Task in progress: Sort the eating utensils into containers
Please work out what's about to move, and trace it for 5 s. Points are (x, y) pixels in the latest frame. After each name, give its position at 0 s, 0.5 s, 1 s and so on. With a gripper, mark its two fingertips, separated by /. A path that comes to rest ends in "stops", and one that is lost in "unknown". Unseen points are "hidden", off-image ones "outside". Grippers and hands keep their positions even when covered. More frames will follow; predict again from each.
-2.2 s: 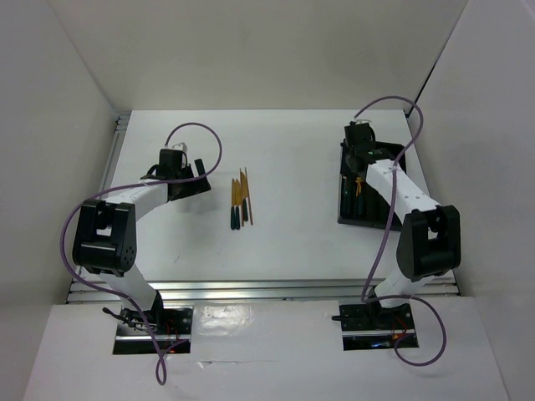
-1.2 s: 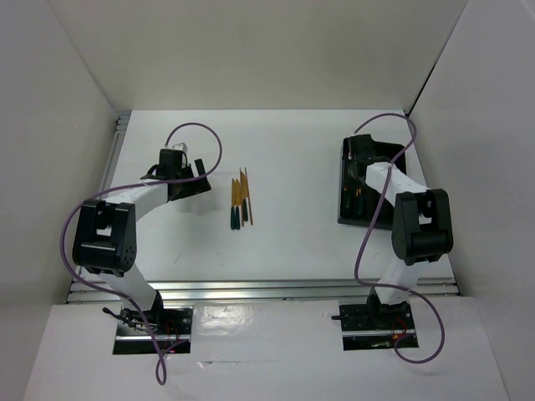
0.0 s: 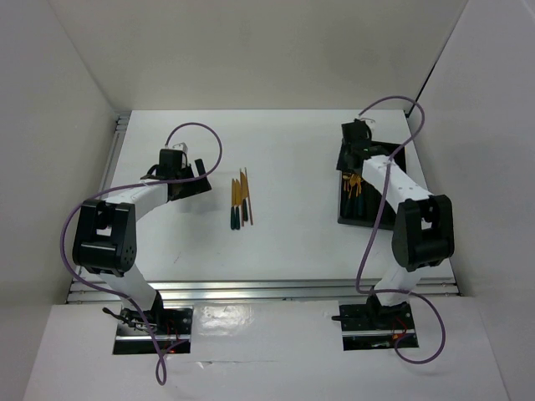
copper-brown chopstick: (249, 196) (249, 196) (249, 196) (249, 196) (249, 196) (249, 196) (249, 196) (249, 196) (249, 196) (255, 195) (261, 194)
robot's right gripper: (343, 167)/(352, 169) (350, 180)/(358, 182) (350, 176)/(357, 177) (354, 175)/(355, 175) (354, 169)/(354, 169) (347, 170)/(354, 172) (309, 159)/(319, 160) (257, 195)/(264, 194) (243, 205)/(248, 205) (242, 207)/(246, 206) (248, 202)/(250, 201)

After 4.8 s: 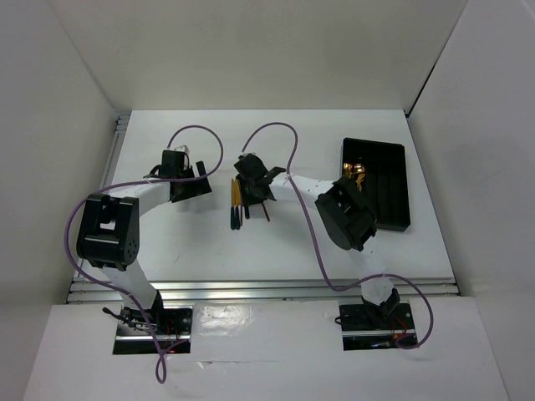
gold knife with dark green handle: (245, 195) (248, 192) (292, 182) (336, 171) (377, 161) (372, 179) (371, 192) (371, 196) stops
robot's right gripper: (244, 204)/(248, 203) (250, 201)/(252, 201) (254, 202)/(257, 202) (304, 153)/(306, 153) (379, 172)/(381, 173) (372, 191)/(374, 191) (370, 193)/(375, 194) (356, 169)/(368, 171) (282, 176)/(297, 175) (243, 188)/(261, 186) (236, 200)/(246, 198)

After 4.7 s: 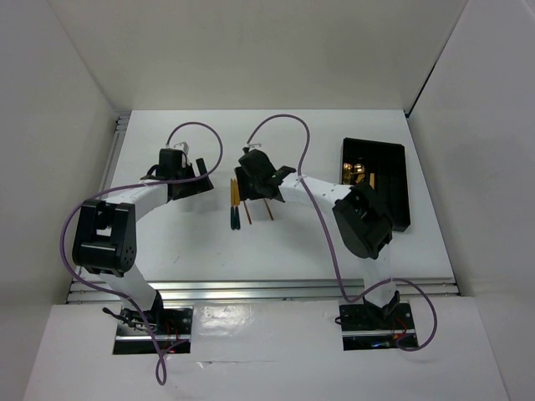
gold knife with dark green handle: (237, 205) (237, 205) (237, 205) (238, 204) (241, 202) (268, 189) (313, 166) (359, 159) (371, 176) (369, 192) (370, 196)
robot's right gripper: (241, 195)/(255, 193) (234, 204)/(242, 203) (235, 209)/(242, 208) (236, 209)/(241, 208) (241, 204)/(244, 204) (243, 204)/(244, 204) (284, 161)/(285, 161) (361, 171)/(362, 171) (373, 184)/(374, 184) (372, 196)/(375, 196) (360, 178)/(370, 179)

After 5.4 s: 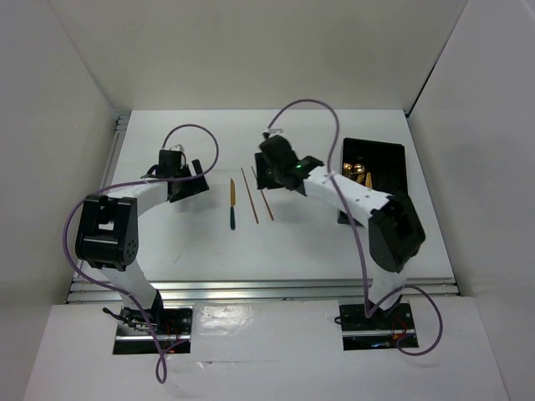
gold knife with dark green handle: (232, 204) (232, 204) (232, 204) (231, 203) (238, 199) (325, 148) (361, 165) (368, 172) (368, 191) (367, 197) (367, 197)
robot's left gripper: (185, 196)/(207, 188) (166, 198)/(187, 185) (163, 200)/(184, 186) (164, 199)/(185, 186) (164, 199)/(185, 185) (166, 198)/(186, 185) (168, 197)/(188, 184) (171, 198)/(191, 185) stops
robot's right gripper: (259, 182)/(271, 181) (228, 210)/(240, 207) (230, 217)/(238, 215) (228, 216)/(232, 216) (242, 210)/(244, 210) (325, 162)/(328, 162) (364, 183)/(367, 183) (373, 188)/(376, 188) (371, 197)/(374, 197) (364, 196)/(374, 197) (294, 167)/(304, 165)

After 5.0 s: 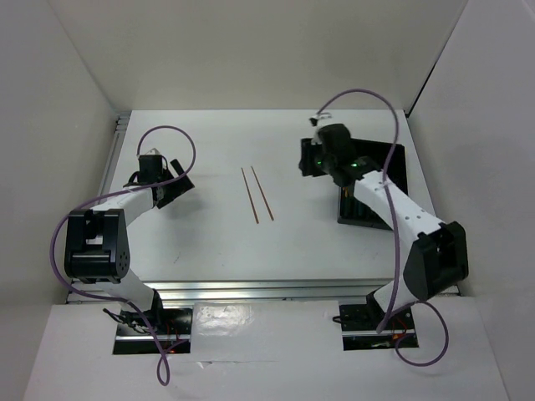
copper-brown chopstick: (262, 193) (262, 193) (262, 193) (262, 193) (272, 187) (289, 177) (315, 161) (372, 162) (382, 183) (383, 191) (383, 196)
robot's right gripper: (300, 165)/(311, 164) (263, 195)/(272, 192) (256, 197)/(265, 193) (262, 199)/(270, 196) (262, 197)/(266, 196) (267, 192)/(267, 192) (314, 163)/(314, 163) (371, 172)/(371, 172) (383, 188)/(383, 188) (386, 190)/(386, 190) (384, 193)/(384, 193)

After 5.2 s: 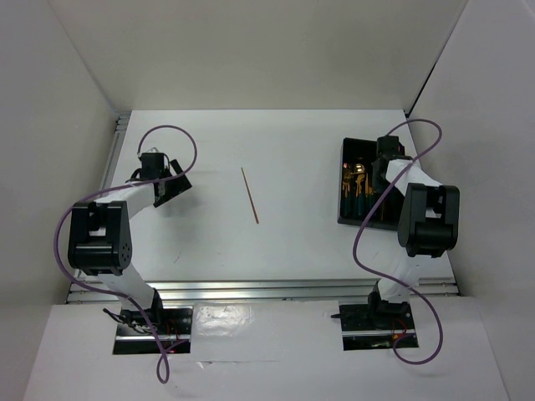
copper-brown chopstick: (250, 195) (250, 195) (250, 195) (250, 195) (250, 195) (250, 195) (249, 195) (259, 188) (307, 178) (360, 173) (376, 186)
robot's right gripper: (383, 195)/(384, 195) (379, 191)/(389, 192) (310, 156)/(324, 154) (256, 188)/(269, 185) (248, 197)/(258, 195) (248, 200)/(255, 198) (248, 199)/(252, 198) (252, 195)/(252, 195) (320, 149)/(320, 149) (379, 183)/(379, 183) (388, 194)/(388, 194)

